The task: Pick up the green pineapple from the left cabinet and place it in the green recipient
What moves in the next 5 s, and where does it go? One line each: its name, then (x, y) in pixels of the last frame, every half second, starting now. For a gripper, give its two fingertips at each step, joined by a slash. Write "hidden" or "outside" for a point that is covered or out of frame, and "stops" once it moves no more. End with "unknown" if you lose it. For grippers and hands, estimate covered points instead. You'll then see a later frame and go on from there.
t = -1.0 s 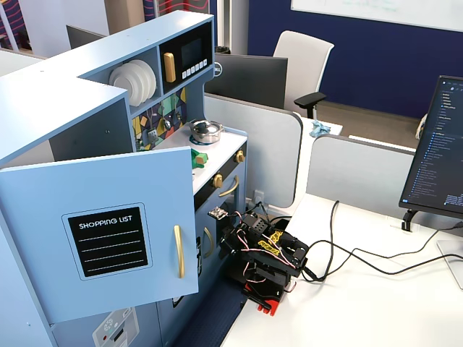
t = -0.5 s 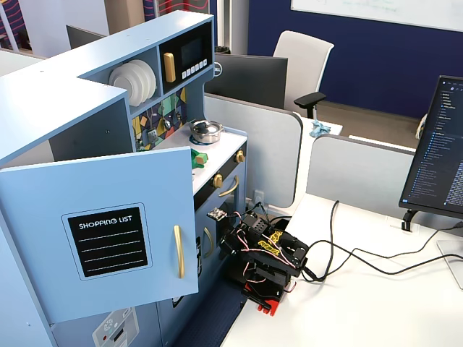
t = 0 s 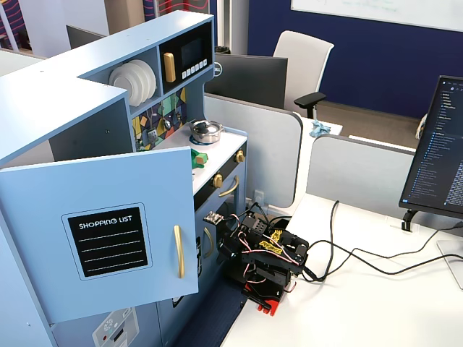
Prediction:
black robot gripper: (216, 262)/(220, 259) (185, 264)/(187, 260) (157, 243)/(158, 237) (144, 245)/(148, 233) (132, 246)/(137, 229) (120, 247)/(127, 226) (112, 248)/(119, 227) (109, 245)/(114, 229) (119, 241)/(124, 228) (142, 234)/(147, 222) (155, 219)/(161, 207)

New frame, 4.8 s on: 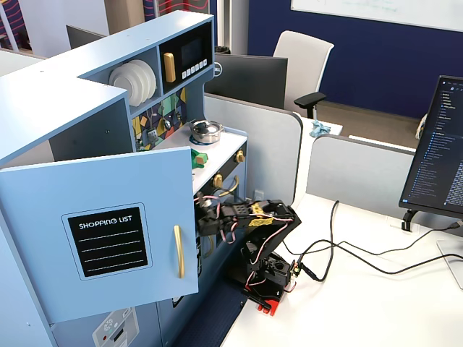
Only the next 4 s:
green toy pineapple: hidden hidden hidden (153, 146) (145, 151) hidden hidden hidden hidden
black robot gripper: (156, 231)/(161, 218) (154, 202)/(160, 191) (152, 174)/(160, 164) (147, 153)/(157, 144) (138, 159)/(150, 147) (146, 163)/(158, 149) (170, 177)/(177, 169) (193, 216)/(198, 210) (216, 255)/(219, 252)

